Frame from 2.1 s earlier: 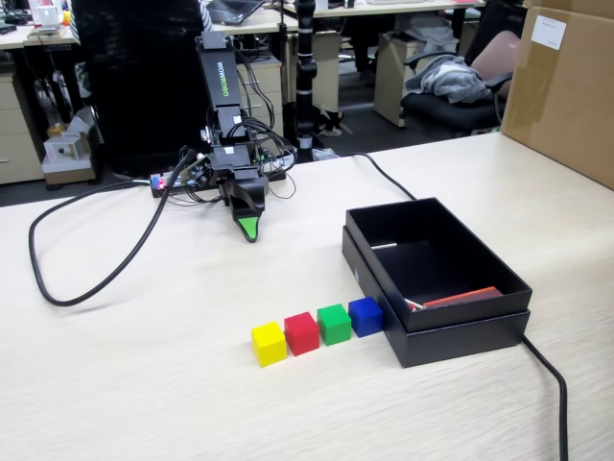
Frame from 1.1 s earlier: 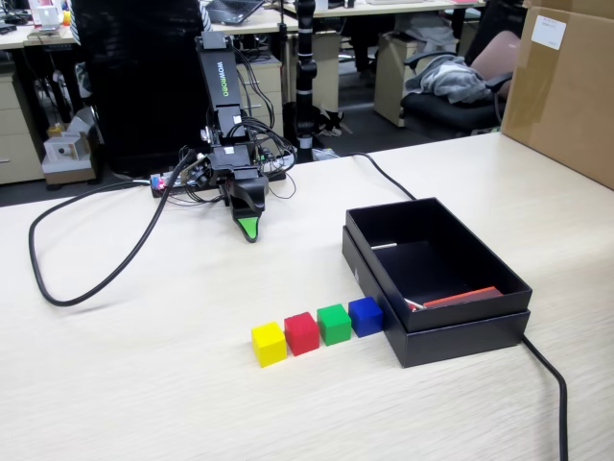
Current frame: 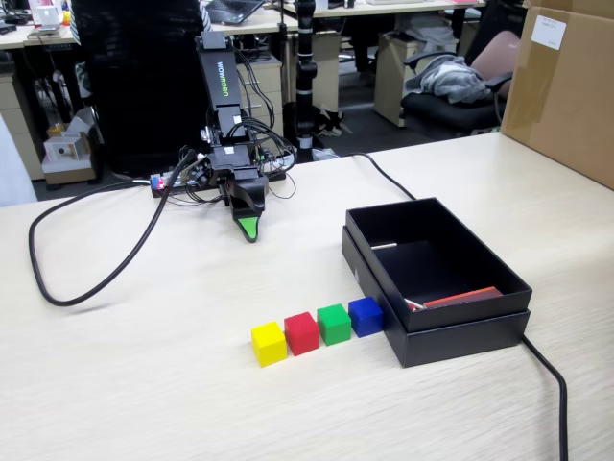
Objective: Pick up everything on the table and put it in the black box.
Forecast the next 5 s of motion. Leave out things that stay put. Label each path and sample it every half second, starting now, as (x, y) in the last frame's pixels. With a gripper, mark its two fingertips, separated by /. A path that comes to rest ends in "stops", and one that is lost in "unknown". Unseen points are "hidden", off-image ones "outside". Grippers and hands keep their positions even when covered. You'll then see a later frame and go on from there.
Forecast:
yellow cube: (269, 344) (269, 344) (269, 344) (268, 343) (270, 321) (305, 234) (409, 223) (419, 261) stops
red cube: (301, 333) (301, 333) (301, 333) (301, 333) (301, 333) (301, 333) (301, 333) (301, 333) (301, 333) (301, 333) (331, 288)
black robot gripper: (251, 241)/(258, 213) (252, 237)/(258, 220) (250, 251)/(260, 255) (253, 301)/(265, 319) (263, 318)/(269, 337) (293, 242)/(307, 253) (398, 229)/(420, 238) (387, 254)/(409, 266) (309, 245)/(326, 249) (299, 303)/(313, 325) (322, 287)/(338, 308)

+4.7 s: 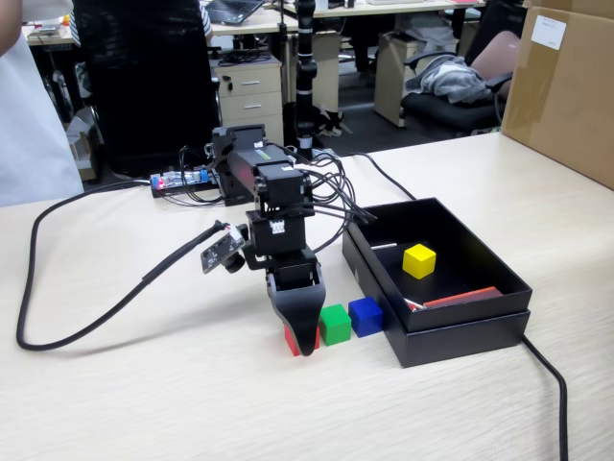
red cube: (301, 333) (351, 258) (404, 217) (405, 265) (404, 274) stops
green cube: (334, 325) (334, 325) (334, 325) (334, 325) (334, 325) (334, 325) (334, 325) (325, 314) (401, 185) (411, 225) (417, 242)
black robot gripper: (295, 326)/(307, 355) (340, 261)/(359, 276) (391, 225)/(414, 233) (392, 261)/(414, 276) (355, 222)/(378, 222) (316, 278)/(337, 296) (318, 311)/(341, 336) (319, 314)/(329, 332) (390, 197)/(415, 199) (401, 231)/(423, 239) (389, 225)/(413, 227)

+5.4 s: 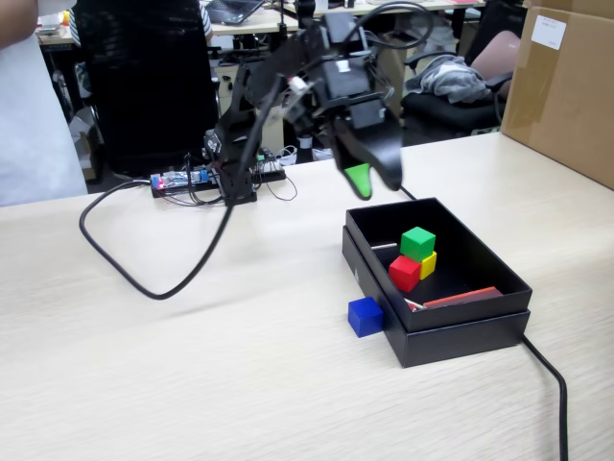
blue cube: (366, 316) (366, 316) (366, 316) (365, 314) (366, 288) (382, 206) (404, 246) (404, 250) (405, 255) stops
black robot gripper: (366, 199)/(395, 189) (323, 255)/(344, 263) (338, 293)/(363, 311) (351, 307)/(374, 325) (353, 292)/(370, 306) (368, 214)/(389, 222) (381, 245)/(400, 253) (330, 220)/(343, 218) (279, 196)/(285, 183) (255, 209)/(259, 191) (248, 239)/(255, 217)

